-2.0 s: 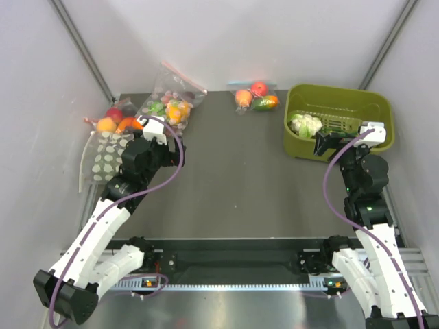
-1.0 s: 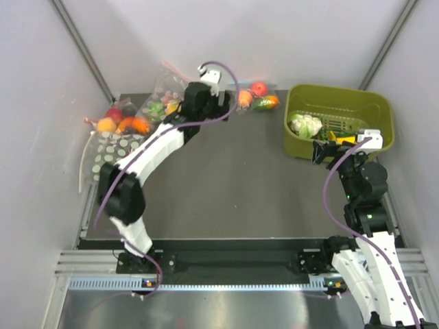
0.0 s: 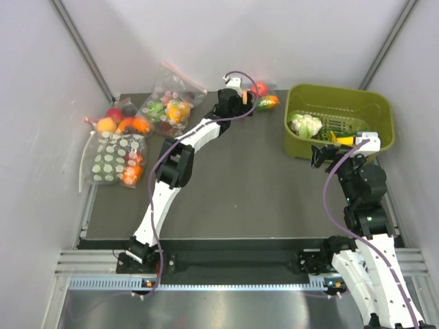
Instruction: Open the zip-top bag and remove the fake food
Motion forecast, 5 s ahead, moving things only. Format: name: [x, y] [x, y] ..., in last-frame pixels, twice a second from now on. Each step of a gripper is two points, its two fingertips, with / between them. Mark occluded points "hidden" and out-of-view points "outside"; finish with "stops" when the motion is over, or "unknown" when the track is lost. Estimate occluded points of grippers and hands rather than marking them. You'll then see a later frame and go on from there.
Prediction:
clear zip-top bag with blue seal: [254, 97] [254, 97] [248, 100] [237, 126] [232, 157] [219, 172] [217, 174] [217, 175] [216, 178] [215, 185] [214, 184]
red fake apple: [259, 89] [259, 89] [252, 94] [241, 117] [239, 147] [226, 163] [223, 165] [222, 166] [222, 172] [222, 189] [221, 193]
fake peach: [244, 98] [244, 97] [237, 101] [229, 123] [224, 153] [208, 167] [205, 173] [204, 174] [207, 175] [214, 176] [214, 175]
green and orange fake mango: [265, 103] [265, 103] [258, 108] [251, 129] [245, 165] [227, 181] [225, 183] [226, 184] [221, 189] [209, 201] [201, 196]
robot's left gripper: [232, 104]/[251, 105] [232, 105]/[245, 105] [235, 115]/[235, 115] [241, 133]/[241, 133] [229, 165]/[229, 165] [204, 179]/[204, 179] [202, 185]/[202, 185] [201, 186]/[201, 186] [198, 187]/[198, 187] [200, 173]/[200, 173] [196, 167]/[199, 167]
robot's right gripper: [314, 144]/[341, 145] [313, 146]/[340, 146] [312, 146]/[339, 147] [301, 150]/[325, 147] [272, 171]/[292, 161] [245, 177]/[262, 167] [229, 175]/[242, 169] [226, 172]/[234, 169] [232, 176]/[232, 176] [216, 202]/[217, 202] [230, 198]/[244, 188]

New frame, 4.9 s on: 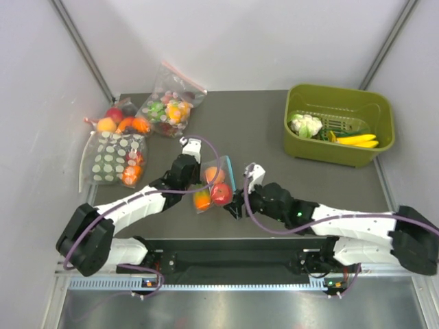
clear zip-top bag with blue seal: [214, 184] [214, 184] [215, 184] [215, 184] [215, 184] [214, 184] [213, 184] [215, 185] [224, 181] [229, 181] [229, 176]
red fake apple: [221, 193] [220, 192] [219, 192] [220, 192] [221, 191] [221, 191] [220, 192] [220, 195] [225, 191] [231, 186] [230, 182]
fake peach: [214, 175] [214, 173] [214, 172] [213, 172] [213, 171] [213, 171] [212, 171] [214, 173] [221, 168] [232, 166] [233, 161]
green and orange fake mango: [201, 196] [201, 196] [201, 196] [201, 196] [202, 196] [202, 196] [202, 197] [201, 195] [209, 193] [216, 186] [216, 182]
robot's left gripper: [197, 168]/[198, 168] [195, 165]/[203, 167] [194, 179]/[205, 182] [195, 191]/[205, 193] [195, 191]/[205, 193] [194, 192]/[204, 194] [193, 192]/[203, 194] [193, 192]/[203, 194] [203, 190]/[214, 196] [222, 184]/[233, 196] [229, 189]/[238, 203]
robot's right gripper: [224, 205]/[237, 196] [237, 187]/[249, 181] [228, 187]/[238, 182] [224, 184]/[233, 180] [223, 183]/[234, 178] [223, 183]/[234, 177] [221, 184]/[232, 179] [226, 183]/[227, 182] [230, 180]/[230, 180] [236, 174]/[236, 174] [235, 169]/[235, 169]

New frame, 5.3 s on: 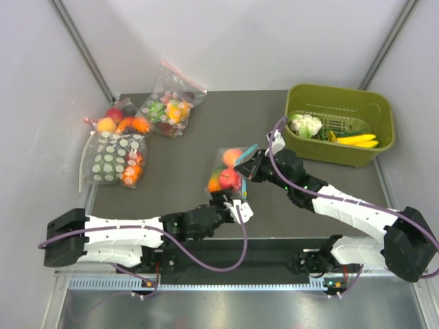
clear zip-top bag with blue seal: [229, 173] [229, 175] [241, 192] [260, 217] [255, 221] [253, 223] [254, 223] [255, 224] [256, 218] [243, 202] [233, 194]
red fake apple: [230, 180] [229, 182] [238, 195] [251, 215] [250, 220] [250, 222] [250, 223] [250, 222] [247, 212] [233, 194] [223, 185]
fake peach: [233, 158] [230, 161] [246, 184] [271, 217] [269, 219] [269, 221] [270, 222] [270, 224] [267, 221] [253, 209] [243, 202]
green and orange fake mango: [216, 180] [215, 184] [227, 203] [244, 228] [241, 230] [241, 231] [242, 232] [242, 232] [238, 222] [226, 204] [218, 197]
robot's left gripper: [233, 187]/[241, 201] [238, 189]/[239, 191] [238, 193]/[238, 193] [242, 210]/[242, 210] [242, 220]/[242, 220] [242, 220]/[242, 220] [242, 220]/[242, 220] [241, 218]/[241, 218] [236, 202]/[236, 202] [218, 180]/[218, 180] [202, 166]/[202, 166]
robot's right gripper: [235, 168]/[235, 168] [233, 169]/[233, 169] [234, 172]/[243, 170] [260, 178]/[271, 163] [254, 207]/[257, 194] [244, 226]/[244, 214] [242, 222]/[243, 213] [243, 217]/[243, 216] [247, 205]/[247, 205] [254, 200]/[254, 200] [260, 199]/[261, 199]

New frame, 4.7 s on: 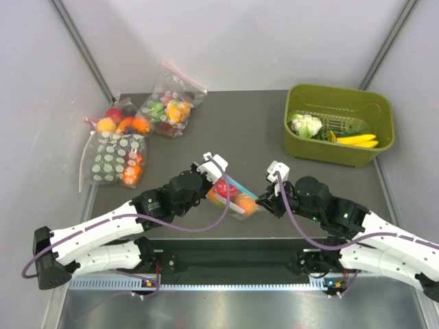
clear zip-top bag with blue seal: [234, 196] [232, 192] [232, 194] [234, 196] [235, 197] [236, 197] [237, 197] [237, 197] [239, 198] [241, 201] [244, 196]
red fake apple: [226, 187] [222, 184] [226, 187] [230, 192] [231, 193] [231, 194] [231, 194] [231, 195] [232, 196] [234, 193] [239, 188]
green and orange fake mango: [219, 199] [217, 195] [219, 198] [222, 202] [222, 202] [222, 203] [222, 203] [222, 203] [223, 204] [226, 200] [231, 195]
robot's left gripper: [209, 171]/[209, 171] [201, 165]/[201, 165] [215, 178]/[215, 178] [222, 184]/[222, 184] [222, 184]/[222, 184] [222, 185]/[222, 185] [222, 185]/[222, 185] [222, 185]/[222, 185] [223, 186]/[223, 186] [226, 175]/[228, 178] [225, 166]/[237, 175]
robot's right gripper: [257, 199]/[257, 199] [261, 198]/[261, 198] [256, 203]/[269, 190] [246, 188]/[257, 175] [244, 197]/[253, 183] [246, 191]/[255, 177] [246, 192]/[255, 179] [247, 191]/[256, 177] [243, 194]/[248, 186] [245, 192]/[245, 192] [252, 186]/[252, 186]

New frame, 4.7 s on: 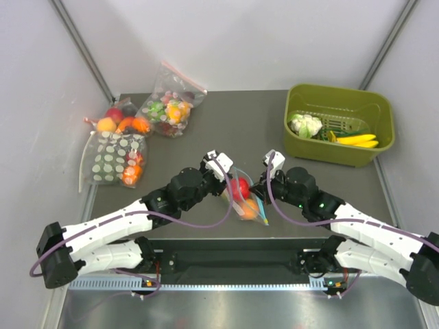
green and orange fake mango: [230, 195] [232, 195] [234, 194] [234, 193] [232, 191] hidden hidden hidden [230, 202] [228, 203] [225, 204]
robot's left gripper: [221, 164]/[231, 174] [234, 173]/[245, 180] [243, 175]/[254, 181] [238, 181]/[238, 181] [224, 183]/[224, 183] [230, 187]/[230, 187] [233, 188]/[233, 188] [233, 188]/[233, 188] [237, 188]/[237, 188] stops
robot's right gripper: [249, 188]/[249, 187] [253, 184]/[253, 184] [253, 185]/[253, 185] [256, 183]/[256, 183] [267, 187]/[267, 187] [263, 190]/[278, 185] [254, 187]/[266, 177] [242, 192]/[255, 183] [238, 190]/[255, 181] [233, 192]/[249, 184] [236, 192]/[246, 186]

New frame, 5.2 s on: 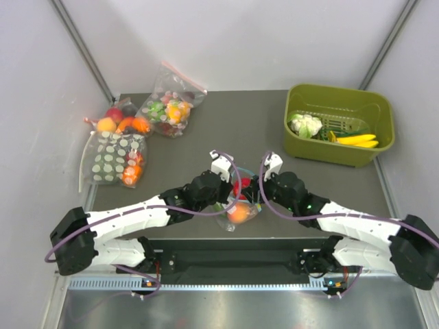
clear zip-top bag with blue seal: [237, 200] [233, 200] [233, 199] [233, 199] [233, 198] [233, 199] [232, 200] [230, 200] [229, 202] [225, 204] [219, 206]
red fake apple: [244, 189] [260, 185] [283, 160] [305, 135] [323, 114] hidden hidden [317, 141] stops
fake peach: [238, 212] [234, 211] [233, 212] [232, 212] [231, 212] [231, 212] [230, 212] [229, 212] [227, 214] [223, 214] [217, 214]
green and orange fake mango: [222, 200] [219, 197] [219, 197] [218, 197] [218, 197] [219, 197] [219, 196] [219, 196] [220, 196] [218, 195] [214, 194]
robot's left gripper: [233, 186]/[233, 186] [229, 183]/[229, 183] [228, 183]/[228, 183] [227, 182]/[227, 182] [228, 183]/[228, 183] [227, 184]/[227, 184] [224, 186]/[224, 186] [223, 186]/[223, 186] [224, 186]/[224, 186] [222, 186]/[222, 186] [221, 186]/[227, 189]
robot's right gripper: [242, 189]/[253, 183] [257, 188]/[269, 182] [280, 159]/[294, 155] [315, 125]/[329, 126] [319, 112]/[337, 114] [303, 122]/[326, 120] [252, 177]/[265, 166] [234, 201]/[242, 189] [225, 198]/[236, 188] [224, 208]/[236, 197] [221, 221]/[234, 208]

